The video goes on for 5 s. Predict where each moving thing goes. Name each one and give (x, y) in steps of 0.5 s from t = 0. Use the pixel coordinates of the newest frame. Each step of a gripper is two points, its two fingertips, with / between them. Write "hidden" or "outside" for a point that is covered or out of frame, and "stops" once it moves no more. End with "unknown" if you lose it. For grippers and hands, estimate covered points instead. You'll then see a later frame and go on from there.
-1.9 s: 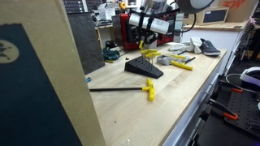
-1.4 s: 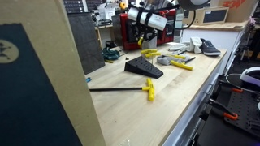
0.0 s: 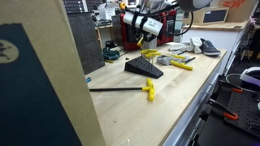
yellow T-handle hex key: (141, 46) (136, 47) (132, 47) (133, 45) (136, 44) (139, 43) (143, 40) (145, 42) (145, 39) (145, 39) (143, 42)
gripper: (141, 45)/(139, 44) (136, 49)/(133, 48) (133, 46)/(130, 45) (133, 43)/(130, 42) (134, 41)/(131, 40) (139, 41)/(136, 40) (143, 39)/(140, 38) (145, 41)/(142, 40) (145, 37)/(142, 36) (145, 37)/(142, 36) (144, 39)/(142, 38)

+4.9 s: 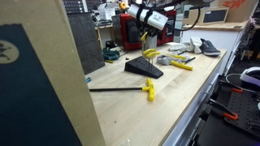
yellow T-handle hex key: (144, 41) (140, 42) (138, 43) (139, 46) (140, 47) (141, 48) (142, 48) (143, 49) (144, 51) stops
gripper: (145, 40)/(142, 38) (141, 41)/(139, 39) (140, 42)/(137, 41) (141, 45)/(139, 43) (142, 46)/(140, 45) (142, 47)/(140, 45) (143, 46)/(141, 45) (145, 47)/(143, 45) (146, 49)/(143, 48) (146, 52)/(144, 51) (146, 52)/(143, 50)

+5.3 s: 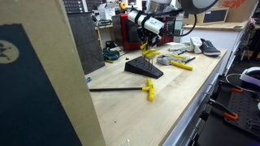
yellow T-handle hex key: (144, 52) (143, 48) (145, 48) (147, 48) (149, 48) (150, 49) (150, 49) (149, 50) (148, 51) (147, 52) (146, 52)
gripper: (146, 50)/(144, 48) (145, 46)/(143, 45) (148, 47)/(146, 45) (150, 46)/(148, 45) (153, 47)/(151, 45) (153, 47)/(151, 46) (153, 48)/(151, 47) (152, 48)/(150, 47) (151, 49)/(149, 48) (150, 50)/(148, 49) (149, 51)/(147, 50)

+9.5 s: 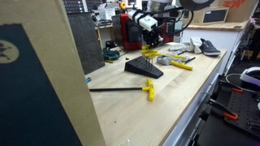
gripper: (149, 52)/(148, 50) (149, 51)/(148, 50) (150, 51)/(148, 50) (150, 51)/(148, 50) (150, 52)/(148, 50) (151, 52)/(149, 50) (152, 52)/(148, 49) (155, 49)/(146, 40) (152, 48)/(141, 38) (151, 47)/(138, 36) (151, 43)/(137, 32)

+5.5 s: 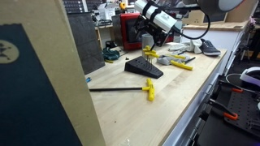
yellow T-handle hex key: (148, 54) (148, 54) (148, 54) (148, 54) (147, 54) (146, 54) (145, 54) (144, 54) stops
gripper: (150, 49)/(136, 38) (147, 59)/(132, 49) (148, 63)/(132, 53) (150, 55)/(134, 45) (153, 58)/(136, 49) (154, 56)/(138, 48) (157, 57)/(141, 49) (158, 57)/(141, 49) (158, 56)/(141, 49) (159, 54)/(143, 48) (160, 53)/(144, 48)

